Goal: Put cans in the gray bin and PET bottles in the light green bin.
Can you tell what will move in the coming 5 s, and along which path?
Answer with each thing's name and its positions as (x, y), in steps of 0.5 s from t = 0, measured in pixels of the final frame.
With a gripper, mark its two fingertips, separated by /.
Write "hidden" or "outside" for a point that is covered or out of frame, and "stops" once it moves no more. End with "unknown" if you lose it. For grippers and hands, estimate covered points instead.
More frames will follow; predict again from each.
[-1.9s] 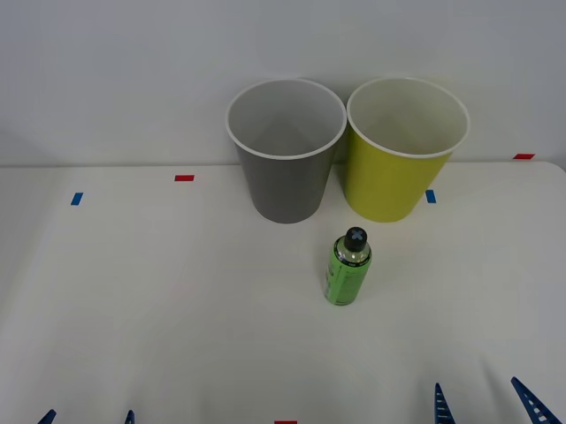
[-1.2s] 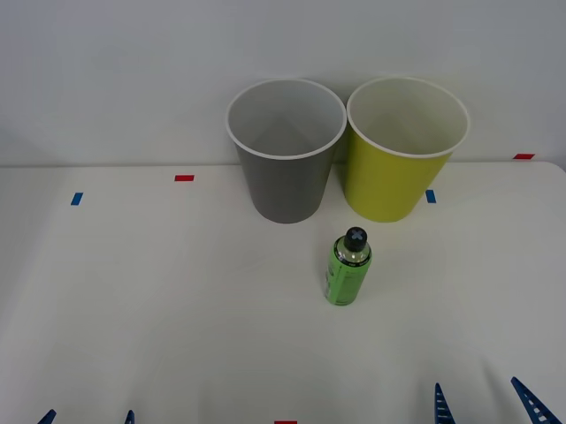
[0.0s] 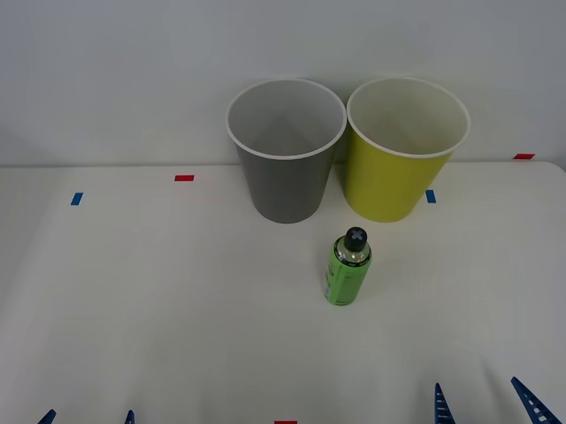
robot's left gripper: (128, 415)/(56, 414) (129, 415)/(57, 414) (144, 391)/(77, 381) (203, 362)/(145, 334) (252, 340)/(202, 302) (275, 318)/(226, 278) (307, 304)/(259, 265) (337, 306)/(289, 264) (354, 296)/(306, 255) (369, 282)/(321, 243) (384, 277)/(335, 238)

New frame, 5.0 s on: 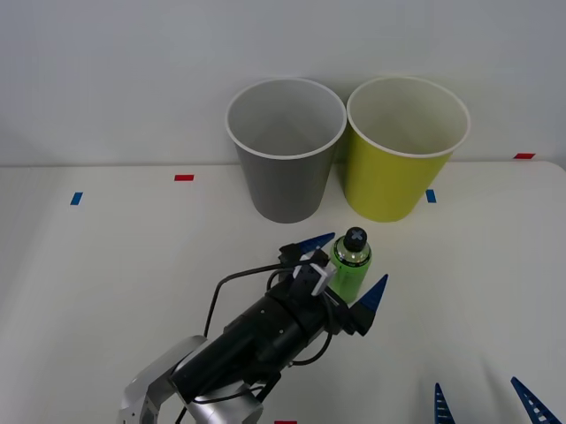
green PET bottle: (348, 269) (348, 270) (349, 271) (349, 270) (322, 233) (293, 194) (273, 148) (314, 53) (381, 26) (414, 22) (428, 37)
robot's left gripper: (384, 277)/(335, 238) (393, 274)/(344, 235) (372, 257)/(358, 246) (368, 257)/(358, 249) (349, 237)/(339, 229) (314, 205)/(302, 197) (296, 124)/(282, 116) (343, 15)/(325, 6) outside outside (454, 4)/outside

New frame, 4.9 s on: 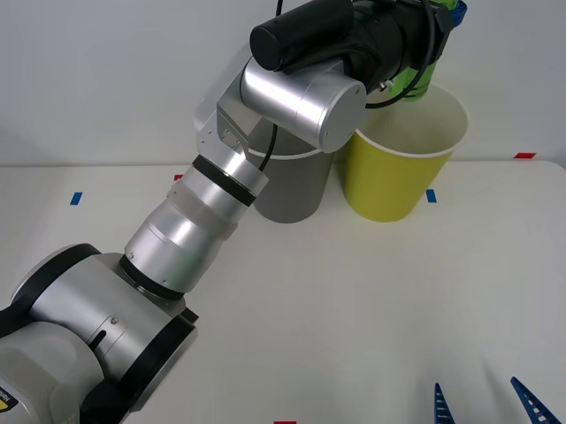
green PET bottle: (426, 34) (434, 43) (437, 50) (422, 89) (405, 128) (398, 144) stops
robot's left gripper: (450, 1)/outside (461, 15)/(447, 10) (466, 14)/(451, 9) (468, 30)/(440, 20) (515, 32)/(441, 5) (512, 6)/outside (394, 21)/outside (290, 84)/(226, 63) (238, 167)/(175, 147) (217, 207)/(153, 191) (218, 231)/(154, 215)

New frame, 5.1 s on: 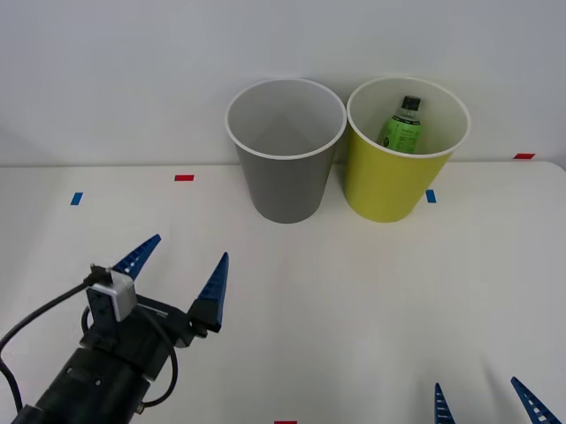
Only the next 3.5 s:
robot's left gripper: (222, 255)/(160, 238) (217, 322)/(158, 306) (198, 366)/(136, 346) (170, 398)/(100, 386) (155, 411)/(82, 403) stops

